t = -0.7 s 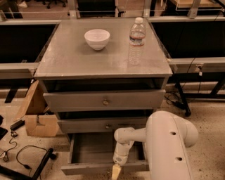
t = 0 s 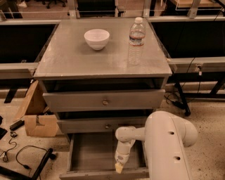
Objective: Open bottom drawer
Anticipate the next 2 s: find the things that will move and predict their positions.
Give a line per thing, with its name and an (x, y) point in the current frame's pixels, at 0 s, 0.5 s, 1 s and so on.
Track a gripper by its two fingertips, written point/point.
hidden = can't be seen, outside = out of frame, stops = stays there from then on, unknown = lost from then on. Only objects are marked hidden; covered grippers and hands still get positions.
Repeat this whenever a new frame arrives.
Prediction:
robot gripper with yellow fingers: (119, 173)/(120, 171) (118, 172)/(119, 170) (117, 174)/(118, 172) (119, 177)/(120, 176) (125, 179)/(127, 179)

